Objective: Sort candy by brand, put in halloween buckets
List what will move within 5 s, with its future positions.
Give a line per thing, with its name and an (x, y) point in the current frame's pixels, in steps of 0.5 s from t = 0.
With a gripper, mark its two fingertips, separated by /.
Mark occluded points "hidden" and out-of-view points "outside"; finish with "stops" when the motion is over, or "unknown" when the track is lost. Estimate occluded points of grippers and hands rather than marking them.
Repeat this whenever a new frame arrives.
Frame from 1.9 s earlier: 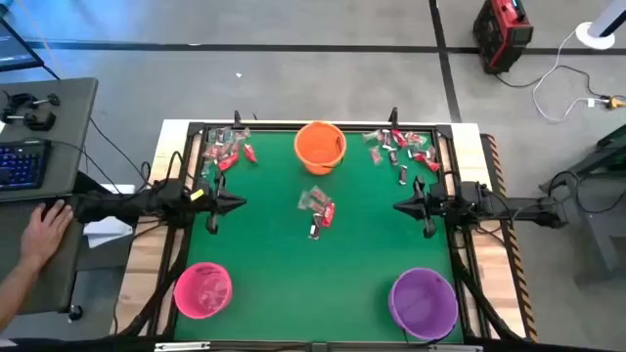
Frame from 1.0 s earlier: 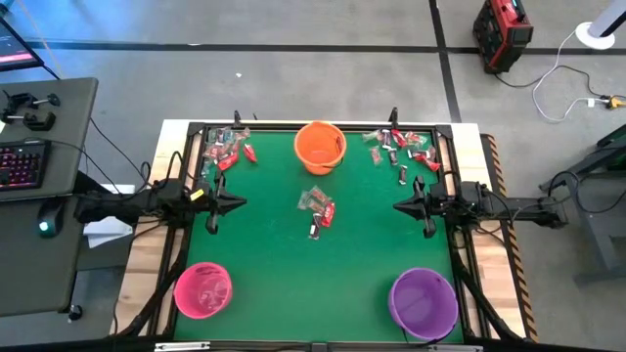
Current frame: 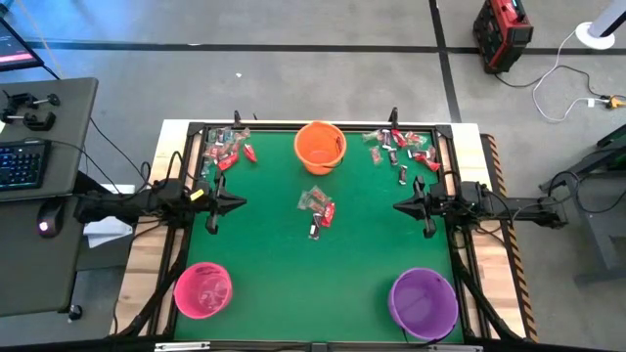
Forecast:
robot's right gripper: (394, 206)/(394, 206) (394, 206)/(394, 206) (394, 206)/(394, 206) (420, 169)/(420, 169) (388, 156)/(389, 156) (375, 159)/(382, 158) (377, 162)/(384, 162) (376, 160)/(382, 159) (369, 151)/(376, 149) (373, 155)/(380, 153) (373, 160)/(377, 158)

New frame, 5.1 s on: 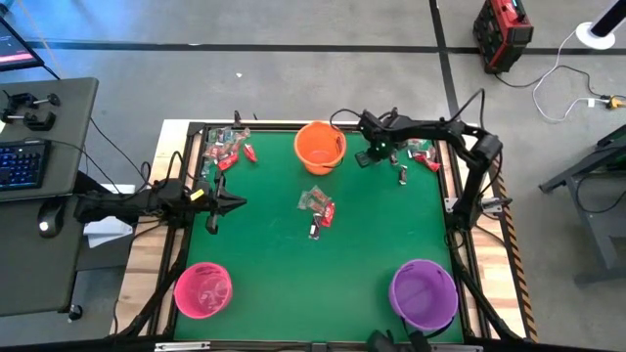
pink candy in clear wrapper: (375, 155) (361, 158) (304, 205) (246, 252) (222, 272) (217, 282) (213, 291) stops
robot's left gripper: (246, 202)/(246, 202) (246, 202)/(246, 202) (246, 202)/(246, 202) (246, 202)/(246, 202) (246, 202)/(246, 202) (246, 202)/(246, 202) (246, 202)/(246, 202) (246, 202)/(246, 202) (246, 202)/(246, 202) (247, 195)/(247, 196) (219, 260)/(219, 260)
robot's right gripper: (376, 161)/(376, 161) (360, 167)/(360, 167) (301, 225)/(301, 225) (244, 260)/(244, 260) (223, 277)/(223, 277) (220, 284)/(220, 284) (221, 287)/(221, 279) (234, 278)/(231, 266) (310, 252)/(310, 251) (350, 251)/(350, 251) (364, 249)/(364, 249)

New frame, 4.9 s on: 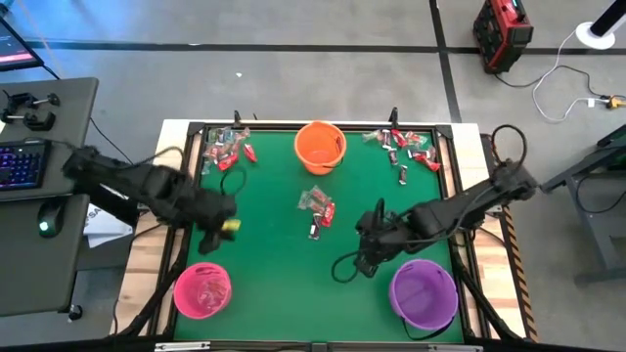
pink candy in clear wrapper: (212, 292) (212, 292) (216, 289) (221, 286) stops
pink bucket: (203, 290) (203, 290) (208, 286) (212, 282) stops
robot's left gripper: (230, 245)/(230, 245) (207, 287)/(207, 287) (227, 276)/(227, 276) (234, 268)/(234, 268) (221, 266)/(221, 266) (231, 196)/(231, 196) (246, 165)/(246, 165) (242, 152)/(246, 153) (230, 139)/(242, 143) stops
robot's right gripper: (363, 248)/(363, 248) (365, 247)/(365, 247) (361, 241)/(361, 241) (356, 241)/(356, 241) (342, 245)/(342, 245) (324, 191)/(324, 191) (325, 159)/(325, 159) (328, 152)/(328, 152) (330, 144)/(330, 144) stops

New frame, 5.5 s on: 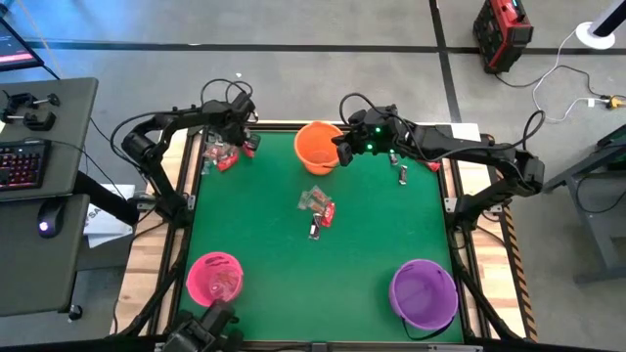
red candy in clear wrapper: (230, 150) (224, 195) (219, 241) hidden hidden (223, 286) stops
pale candy in clear wrapper: hidden hidden hidden hidden hidden (371, 136) (371, 136) (371, 136) (369, 138) (362, 129) (346, 145)
robot's left gripper: (237, 143)/(238, 143) (246, 145)/(246, 145) (220, 242)/(220, 242) (212, 278)/(213, 282) (230, 233)/(233, 243) (249, 177)/(254, 186) (250, 164)/(255, 174) (252, 163)/(256, 173) (252, 163)/(257, 172) (256, 152)/(262, 162) (254, 145)/(259, 156)
robot's right gripper: (332, 140)/(332, 140) (332, 140)/(332, 140) (330, 145)/(330, 145) (330, 144)/(330, 144) (350, 143)/(356, 139) (363, 128)/(374, 131) (363, 132)/(370, 140) (369, 131)/(374, 138) (366, 138)/(370, 142) (369, 134)/(369, 134) (350, 146)/(350, 146)

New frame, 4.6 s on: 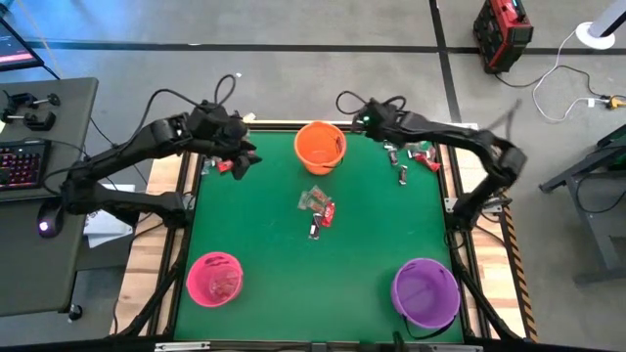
pale candy in clear wrapper: (360, 125) (342, 150) (282, 215) (245, 250) (223, 275) (226, 280) stops
robot's left gripper: (255, 148)/(261, 158) (255, 145)/(259, 156) (260, 172)/(263, 182) (260, 177)/(263, 187) (260, 176)/(263, 187) (250, 170)/(252, 183) (240, 167)/(248, 177) (216, 166)/(228, 169) (207, 165)/(219, 168) (201, 170)/(212, 173) (211, 169)/(211, 170)
robot's right gripper: (370, 129)/(371, 129) (337, 160)/(337, 160) (279, 222)/(279, 222) (231, 267)/(231, 267) (226, 277)/(226, 270) (246, 258)/(247, 242) (327, 228)/(326, 213) (342, 214)/(343, 201) (338, 204)/(340, 191) (334, 193)/(338, 181) (334, 192)/(338, 180)

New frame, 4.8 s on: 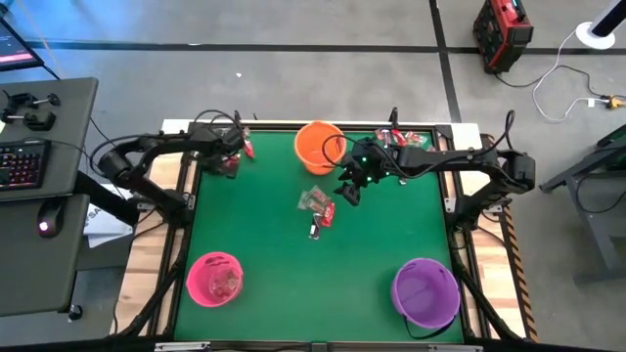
blue candy in clear wrapper: hidden (216, 215) (210, 244) hidden hidden (216, 285) stops
green candy in clear wrapper: (429, 154) (429, 154) hidden hidden hidden (429, 154) (429, 154) (429, 155) (429, 156) hidden (370, 153)
robot's left gripper: (209, 170)/(210, 170) (221, 196)/(221, 196) (205, 251)/(205, 251) (210, 285)/(211, 286) (209, 278)/(210, 290) (246, 212)/(249, 222) (252, 165)/(259, 174) (254, 154)/(260, 164) (253, 154)/(260, 163) (254, 152)/(261, 162) (254, 144)/(261, 153)
robot's right gripper: (334, 192)/(338, 180) (334, 192)/(338, 180) (336, 182)/(340, 171) (333, 179)/(338, 168) (335, 174)/(339, 162) (383, 146)/(397, 142) (400, 146)/(412, 154) (405, 142)/(411, 155) (405, 141)/(408, 154) (403, 148)/(403, 149) (388, 146)/(388, 146)

